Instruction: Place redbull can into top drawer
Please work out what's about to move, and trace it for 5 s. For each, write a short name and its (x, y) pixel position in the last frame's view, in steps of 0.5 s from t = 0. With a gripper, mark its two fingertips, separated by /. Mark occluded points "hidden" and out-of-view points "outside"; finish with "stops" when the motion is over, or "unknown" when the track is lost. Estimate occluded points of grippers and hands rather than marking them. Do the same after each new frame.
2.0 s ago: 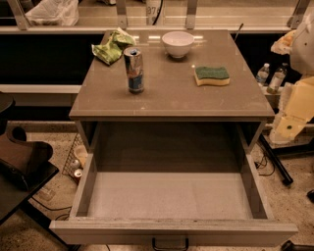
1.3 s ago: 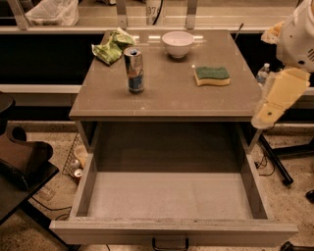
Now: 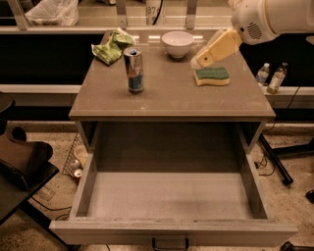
robot gripper: (194, 65)/(230, 3) (173, 66)/(209, 10) (158, 68)/(194, 18) (145, 70)/(181, 26) (133, 73)/(169, 34) (133, 75)/(164, 44) (135, 72)/(148, 59) (124, 73)/(140, 52) (120, 80)/(152, 48) (119, 80)/(149, 48) (111, 77)/(138, 46)

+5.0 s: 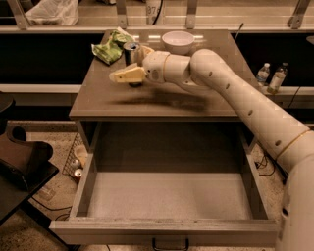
Red Bull can: (133, 65) (128, 66) (127, 65) (126, 60) (131, 53) (144, 60) (170, 91) (187, 121) (183, 138) (170, 150) (156, 161)
robot gripper: (111, 77)/(138, 46) (112, 68)/(124, 53) (113, 65)/(122, 53) (112, 60)/(121, 48) (116, 53)/(125, 40) (128, 61)/(138, 47) (153, 94)/(164, 77) (171, 125)/(180, 107) (169, 144)/(177, 125) (156, 156)/(163, 137) (144, 168)/(150, 150)

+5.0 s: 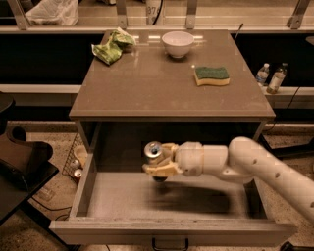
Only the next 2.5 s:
Red Bull can: (156, 161) (151, 166) (145, 172) (142, 175) (145, 175) (146, 175)
robot gripper: (144, 168)/(150, 150) (138, 172)/(144, 155) (133, 177)/(138, 160) (129, 183)/(136, 161) (129, 191)/(141, 154) (129, 196)/(145, 150)

